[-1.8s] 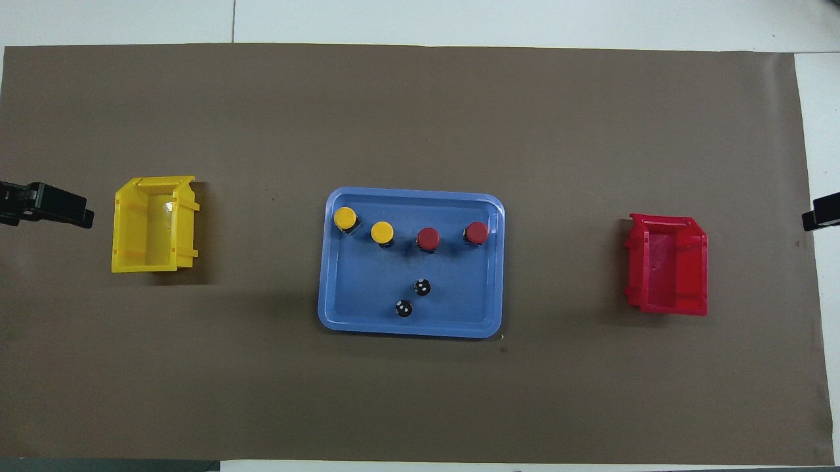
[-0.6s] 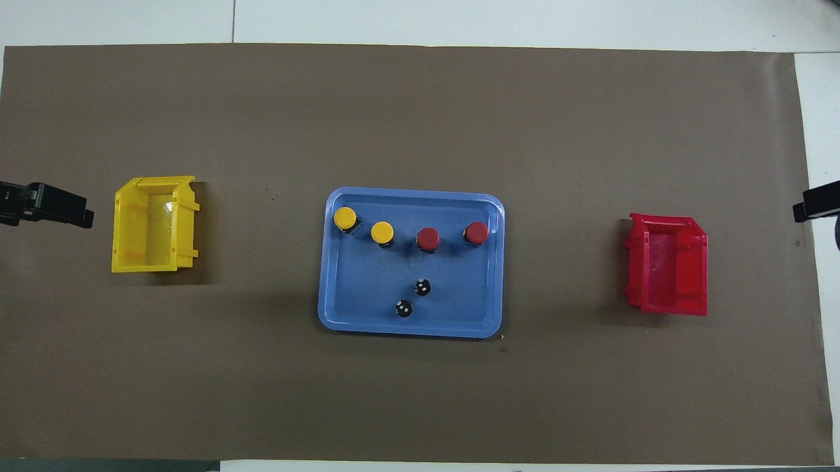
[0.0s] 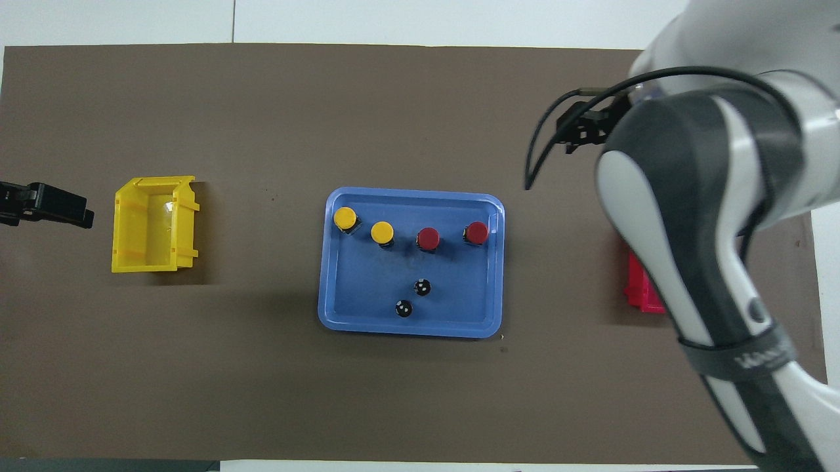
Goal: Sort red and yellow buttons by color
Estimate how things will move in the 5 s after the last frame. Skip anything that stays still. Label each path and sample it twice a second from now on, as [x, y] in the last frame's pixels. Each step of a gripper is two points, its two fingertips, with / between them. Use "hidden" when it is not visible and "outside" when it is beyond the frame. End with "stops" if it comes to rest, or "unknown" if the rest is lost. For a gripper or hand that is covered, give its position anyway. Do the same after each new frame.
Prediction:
red button: [475, 233] [475, 233] [475, 233] hidden hidden hidden hidden hidden [676, 273] [671, 280] [668, 284]
robot's right gripper: [642, 148]/[574, 145] [517, 199]/[466, 197] [512, 220]/[464, 219] [503, 227]/[462, 226] [498, 228]/[464, 228] [482, 235]/[459, 234] [512, 211]/[492, 209] [684, 239]/[662, 240] [699, 272]/[679, 274] [685, 275]/[667, 277] [673, 283]/[654, 286]

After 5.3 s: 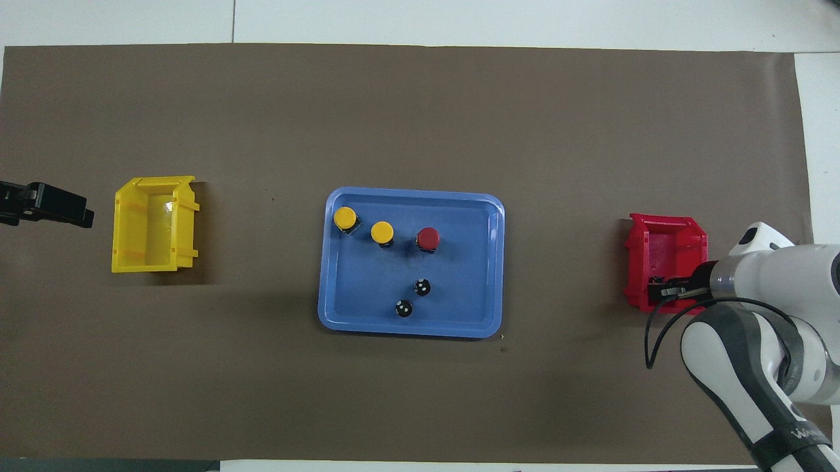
yellow button: [345, 219] [345, 219] [345, 219] [345, 219] [337, 219] [285, 222] [224, 228] [164, 234] [148, 237] stops
robot's left gripper: [84, 218]/[14, 217] [151, 201]/[84, 203] [326, 199]/[279, 212] [351, 205]/[310, 219] [354, 215]/[330, 223] [271, 212]/[245, 220] [116, 211]/[90, 215] [142, 230]/[119, 231] [147, 237]/[125, 238] [152, 235]/[119, 237] [108, 223]/[48, 223]
robot's right gripper: [679, 282]/[651, 287] [706, 265]/[675, 271] [620, 223]/[576, 225] [578, 216]/[528, 214] [578, 215]/[529, 213] [570, 211]/[522, 209] [463, 213]/[419, 210] [450, 217]/[413, 215] [446, 229]/[412, 228] [445, 233]/[415, 232] [440, 231]/[419, 231]

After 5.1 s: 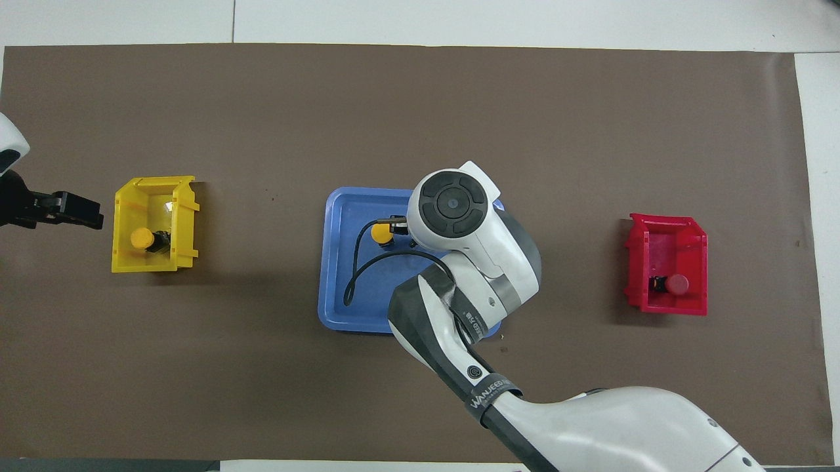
red button: hidden hidden [681, 228] [677, 236] [671, 243] [665, 248] stops
yellow button: [382, 233] [382, 233] [382, 233] [382, 233] [382, 233] [381, 233] [351, 227] [240, 210] [128, 194] [141, 201] [149, 201]
robot's left gripper: [89, 219]/[25, 219] [72, 219]/[0, 217] [282, 220]/[224, 225] [391, 222]/[341, 231] [405, 217]/[359, 226] [394, 227]/[362, 234] [368, 219]/[346, 225] [159, 192]/[131, 195] [128, 189]/[103, 192] [144, 194]/[121, 196] [156, 196]/[134, 198]
robot's right gripper: [444, 226]/[422, 225] [606, 200]/[579, 201] [718, 219]/[694, 222] [699, 228]/[676, 230] [692, 237]/[670, 239] [680, 242]/[659, 245] [686, 241]/[657, 245] [759, 218]/[701, 224] outside/[789, 217] outside/[785, 210] outside/[788, 209]

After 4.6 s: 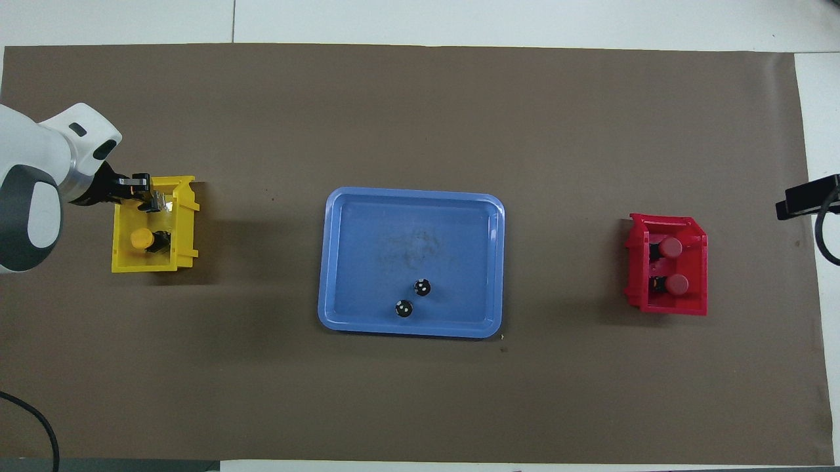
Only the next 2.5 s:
robot's left gripper: [147, 194]/[124, 196] [156, 197]/[134, 199] [162, 197]/[130, 199] [131, 186]/[72, 187] [102, 193]/[36, 195] unknown

